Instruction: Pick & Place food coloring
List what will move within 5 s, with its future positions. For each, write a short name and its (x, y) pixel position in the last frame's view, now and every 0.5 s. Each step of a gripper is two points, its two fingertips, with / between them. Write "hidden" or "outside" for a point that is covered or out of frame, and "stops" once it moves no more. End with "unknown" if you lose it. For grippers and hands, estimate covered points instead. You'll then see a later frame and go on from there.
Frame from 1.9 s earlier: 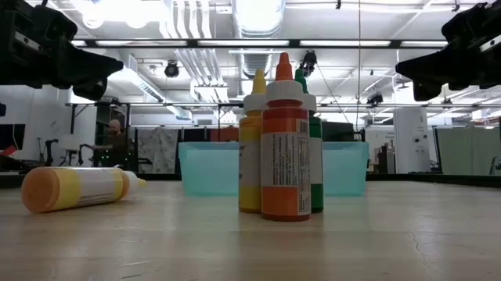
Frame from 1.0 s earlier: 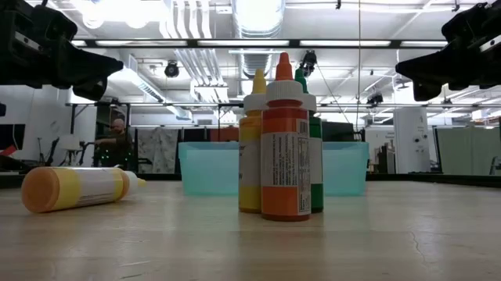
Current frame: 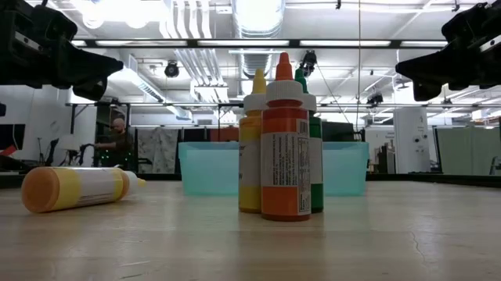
robot's left gripper: (120, 73)/(120, 73) (120, 73)/(120, 73) (120, 73)/(120, 73) (122, 68)/(122, 68) (121, 18)/(121, 18) (117, 0)/(117, 0) outside outside outside outside outside
robot's right gripper: (397, 67)/(397, 67) (397, 67)/(397, 67) (397, 67)/(397, 67) (397, 54)/(397, 54) (402, 20)/(402, 20) outside outside outside outside outside outside

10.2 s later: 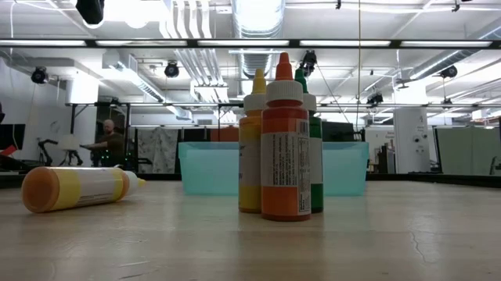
robot's left gripper: outside outside outside (162, 14)/outside (179, 12)/outside (190, 9)/outside (192, 13)/outside (190, 19)/(196, 4) (185, 36)/(193, 28) (200, 51)/(209, 44) (215, 76)/(225, 72)

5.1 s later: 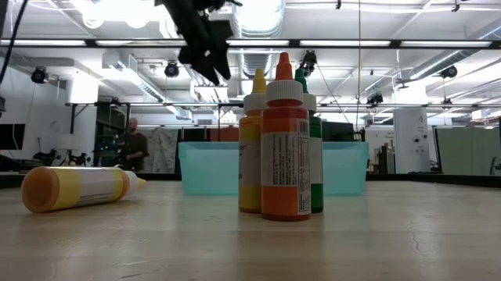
robot's left gripper: (218, 82)/(227, 79) (213, 105)/(219, 105) (214, 116)/(215, 115) (216, 122)/(213, 121) (223, 134)/(223, 133) (228, 147)/(230, 146) (224, 159)/(226, 158) (224, 165)/(226, 165) (226, 165)/(228, 165) (226, 169)/(229, 169) (221, 170)/(224, 170)

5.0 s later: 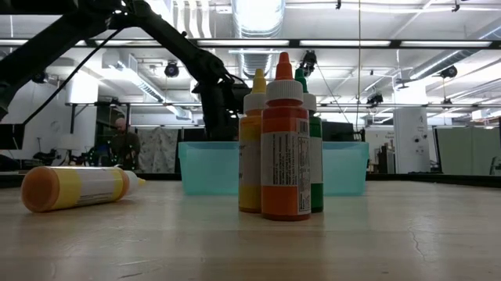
dark food coloring bottle: hidden hidden hidden hidden hidden hidden (238, 124) (234, 110) (221, 105) (211, 123) hidden
robot's left gripper: (221, 170)/(224, 170) (224, 170)/(227, 170) (225, 170)/(227, 170) (225, 170)/(226, 170) (224, 168)/(225, 167) (225, 144)/(226, 143) (238, 126)/(238, 125) (233, 111)/(233, 109) (216, 105)/(216, 103) (214, 129)/(214, 128) (215, 146)/(215, 145)

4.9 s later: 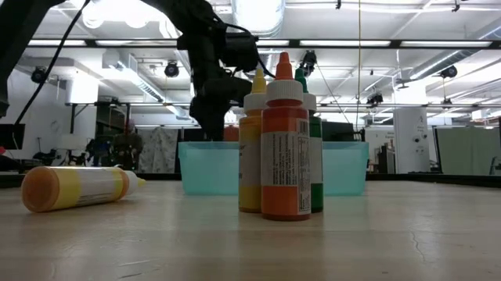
robot's left gripper: (216, 143)/(217, 142) (214, 155)/(215, 155) (213, 163)/(214, 163) (213, 164)/(214, 163) (219, 157)/(220, 157) (220, 160)/(221, 160) (217, 160)/(217, 159) (213, 168)/(214, 168) (213, 168)/(214, 168) (215, 164)/(217, 164) (219, 151)/(220, 150)

